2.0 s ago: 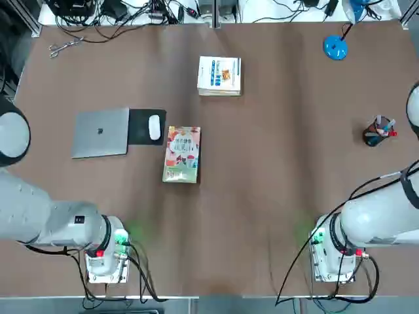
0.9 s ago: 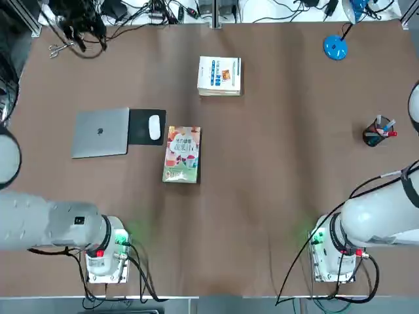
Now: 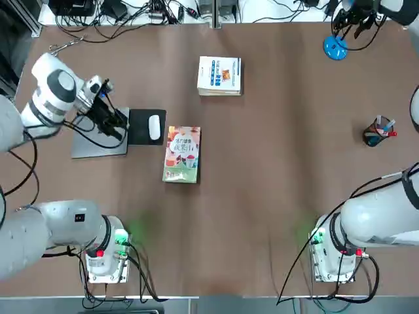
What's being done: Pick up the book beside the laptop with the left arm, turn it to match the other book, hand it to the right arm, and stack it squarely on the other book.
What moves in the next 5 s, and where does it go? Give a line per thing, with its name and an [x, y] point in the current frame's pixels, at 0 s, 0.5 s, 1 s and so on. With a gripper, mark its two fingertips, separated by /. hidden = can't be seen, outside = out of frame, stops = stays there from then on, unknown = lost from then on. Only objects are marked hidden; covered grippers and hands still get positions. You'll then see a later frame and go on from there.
colourful pink and green book: [182, 154] [182, 154] [182, 154] [182, 154] [182, 154] [184, 152] [187, 143] [183, 126] [175, 107] [168, 85] [179, 70]
white marker with red cap: hidden hidden hidden hidden hidden hidden hidden [180, 183] [175, 192] [174, 195] [175, 192]
left gripper: [122, 139]/[128, 126] [154, 153]/[162, 143] [159, 159]/[167, 151] [164, 161]/[171, 154] [168, 162]/[174, 156] [171, 159]/[175, 156] [173, 147]/[175, 145] [169, 125]/[170, 123] [160, 103]/[162, 101] [153, 79]/[155, 77] [165, 62]/[167, 60]
right gripper: [335, 34]/[355, 37] [325, 50]/[344, 53] [320, 52]/[339, 54] [313, 52]/[332, 54] [309, 52]/[328, 54] [308, 52]/[327, 53] [308, 51]/[327, 52] [308, 49]/[326, 50] [305, 48]/[320, 49] [299, 50]/[306, 50] [297, 54]/[302, 51]

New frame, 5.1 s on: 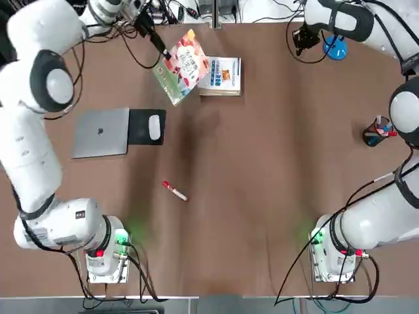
colourful pink and green book: [181, 67] [197, 65] [206, 63] [210, 66] [211, 62] [211, 61] [214, 67] [217, 77] stops
left gripper: [168, 58]/[170, 56] [184, 56]/[186, 54] [194, 54]/[196, 52] [197, 58]/[199, 56] [199, 54]/[201, 52] [199, 53]/[201, 51] [202, 57]/[204, 55] [201, 58]/[204, 56] [185, 37]/[188, 35] outside outside
right gripper: [297, 54]/[302, 51] [290, 55]/[294, 51] [276, 55]/[281, 50] [265, 54]/[270, 50] [259, 55]/[263, 50] [249, 57]/[252, 51] [242, 58]/[246, 52] [238, 59]/[242, 53] [222, 63]/[225, 58] [213, 68]/[216, 63] [208, 72]/[211, 67]

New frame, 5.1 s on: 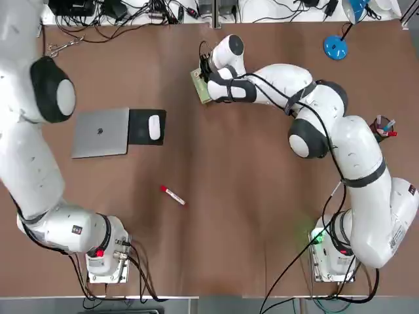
right gripper: [208, 73]/[210, 68] [209, 71]/[211, 65] [211, 67]/[213, 63] [209, 67]/[211, 63] [210, 66]/[212, 62] [210, 65]/[213, 61] [211, 65]/[213, 60] [211, 65]/[213, 60] [210, 64]/[212, 58] [209, 56]/[212, 48] [213, 41]/[214, 32]

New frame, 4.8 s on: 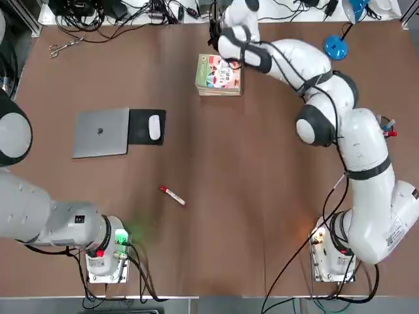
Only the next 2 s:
right gripper: [210, 46]/[213, 39] [224, 34]/[221, 23] [262, 23]/[255, 13] [300, 17]/[303, 13] [338, 11]/[351, 13]

